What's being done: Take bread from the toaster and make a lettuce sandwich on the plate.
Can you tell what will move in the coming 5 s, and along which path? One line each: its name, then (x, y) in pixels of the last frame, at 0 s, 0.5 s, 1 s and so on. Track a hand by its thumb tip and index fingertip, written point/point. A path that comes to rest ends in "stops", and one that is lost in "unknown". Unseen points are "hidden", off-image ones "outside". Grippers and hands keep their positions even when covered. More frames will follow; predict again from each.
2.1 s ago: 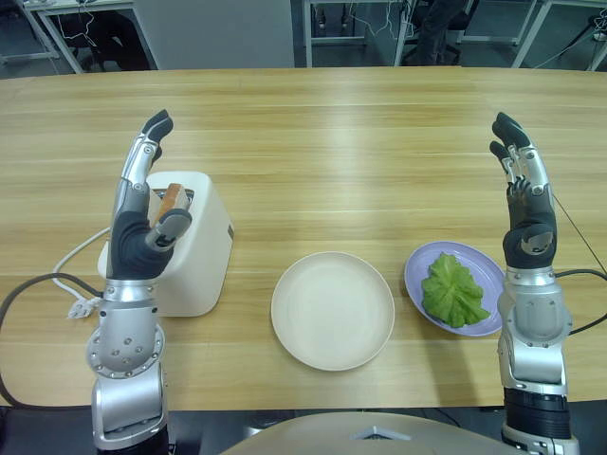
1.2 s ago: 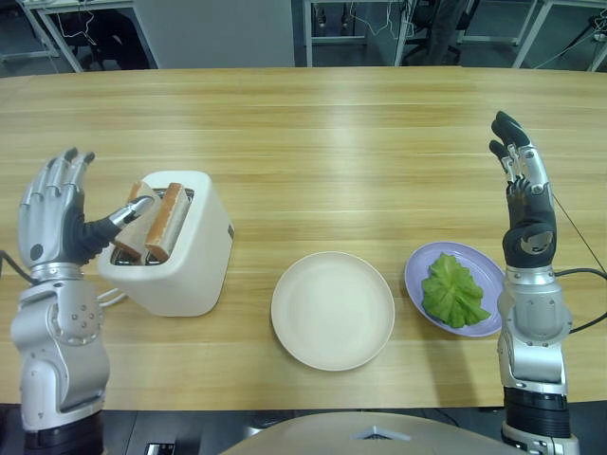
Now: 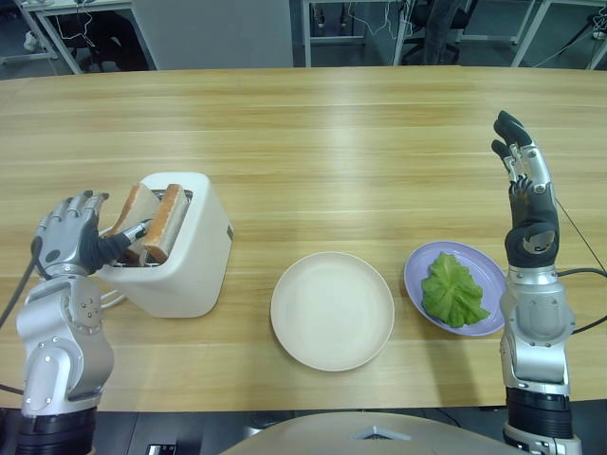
slice of white bread: (139, 231) (136, 230) (121, 196) (101, 129) (229, 193) (323, 268) (332, 297) (336, 309) stops
slice of white bread: (170, 231) (163, 233) (162, 229) (156, 230) (154, 231) (152, 232) (153, 233) (153, 232) (153, 231) (153, 230) (153, 225)
green lettuce leaf: (452, 292) (451, 291) (454, 293) (454, 292) (453, 291) (449, 284) (445, 275) (408, 261) (351, 281) (325, 301) (322, 304)
left robot hand: (151, 226)/(106, 195) (133, 232)/(111, 212) (112, 196)/(87, 175) (73, 143)/(39, 122) (203, 195)/(184, 173) (311, 259)/(303, 229) (333, 287)/(322, 247) (327, 272)/(309, 213) (251, 229)/(204, 159) (193, 222)/(132, 168) (174, 229)/(125, 195)
right robot hand: (544, 237)/(501, 114) (544, 237)/(501, 113) (544, 237)/(499, 113) (483, 248)/(462, 146) (456, 283)/(454, 219) (464, 293)/(462, 253) (464, 280)/(460, 254) (436, 265)/(431, 244) (383, 281)/(376, 260) (355, 308)/(343, 272) (351, 323)/(332, 268)

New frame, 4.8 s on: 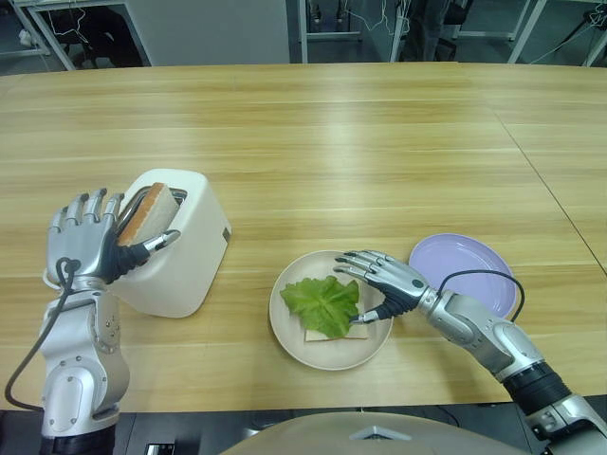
slice of white bread: (336, 309) (336, 309) (336, 309) (337, 309) (338, 308) (338, 308) (338, 308) (338, 309) (339, 311) (340, 316) (340, 322)
slice of white bread: (153, 229) (154, 218) (134, 165) (198, 187) (313, 267) (349, 300) (345, 300) (342, 299) (339, 299) (337, 304) (334, 309)
green lettuce leaf: (322, 304) (322, 304) (322, 304) (324, 304) (325, 304) (323, 304) (323, 304) (324, 306) (324, 309) (323, 315) (322, 321)
left robot hand: (179, 233)/(121, 194) (167, 222)/(132, 195) (134, 172)/(99, 148) (191, 187)/(163, 162) (303, 254)/(293, 232) (345, 281)/(343, 260) (343, 280)/(341, 259) (340, 279)/(338, 260) (337, 279)/(334, 262) (334, 252)/(328, 215) (330, 204)/(322, 133)
right robot hand: (350, 320)/(334, 269) (351, 326)/(330, 266) (354, 332)/(331, 267) (385, 333)/(358, 253) (422, 345)/(384, 248) (406, 403)/(341, 311) (394, 410)/(331, 327) (381, 401)/(327, 325) (369, 388)/(325, 318) (362, 387)/(323, 325) (360, 387)/(322, 331)

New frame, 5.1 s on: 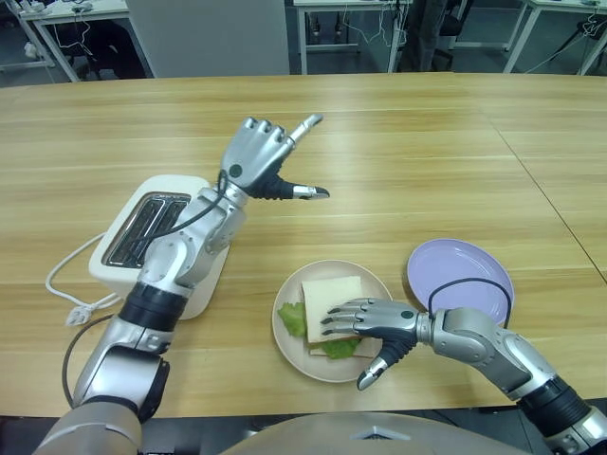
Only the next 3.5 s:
slice of white bread: (340, 323) (342, 324) (342, 324) (342, 322) (342, 301) (329, 245) (331, 221) (329, 220)
slice of white bread: (334, 310) (341, 299) (341, 299) (340, 298) (341, 279) (327, 225) (332, 201) (330, 199)
green lettuce leaf: (322, 322) (326, 318) (326, 318) (326, 317) (326, 297) (315, 242) (320, 212) (318, 211)
round beige plate: (335, 321) (338, 320) (338, 320) (337, 319) (338, 297) (324, 240) (327, 214) (326, 213)
left robot hand: (329, 194)/(321, 117) (265, 199)/(266, 188) (290, 358)/(303, 332) (290, 384)/(303, 360) (290, 374)/(302, 354) (292, 300)/(302, 285) (286, 271)/(294, 255) (266, 221)/(242, 155)
right robot hand: (359, 387)/(322, 333) (366, 303)/(353, 272) (391, 365)/(377, 344) (382, 395)/(371, 377) (368, 390)/(357, 371) (341, 300)/(332, 283) (346, 267)/(339, 250) (438, 206)/(450, 155)

